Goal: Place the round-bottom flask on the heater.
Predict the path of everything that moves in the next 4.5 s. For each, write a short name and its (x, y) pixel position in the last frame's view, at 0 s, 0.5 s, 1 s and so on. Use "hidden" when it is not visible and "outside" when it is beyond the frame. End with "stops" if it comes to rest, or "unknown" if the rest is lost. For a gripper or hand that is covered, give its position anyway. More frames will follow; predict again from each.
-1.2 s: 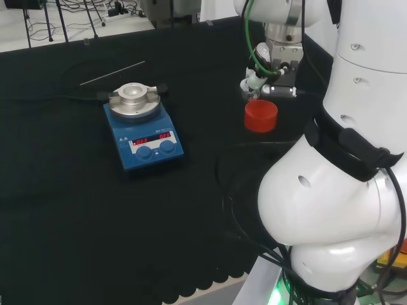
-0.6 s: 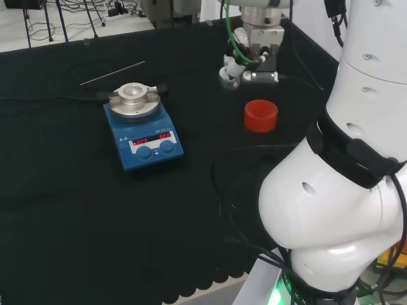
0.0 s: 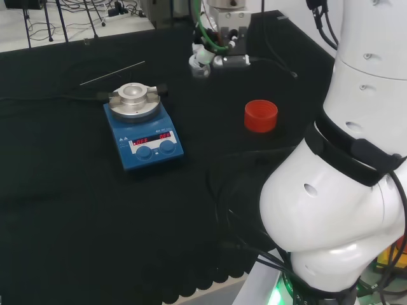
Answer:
clear round-bottom flask: (200, 67) (174, 64) (153, 69) (146, 74) (140, 79) (133, 85) (132, 86) stops
robot's hand: (203, 60) (174, 55) (154, 60) (141, 65) (134, 70) (133, 74) (133, 76) (134, 76) (131, 76) (130, 70)

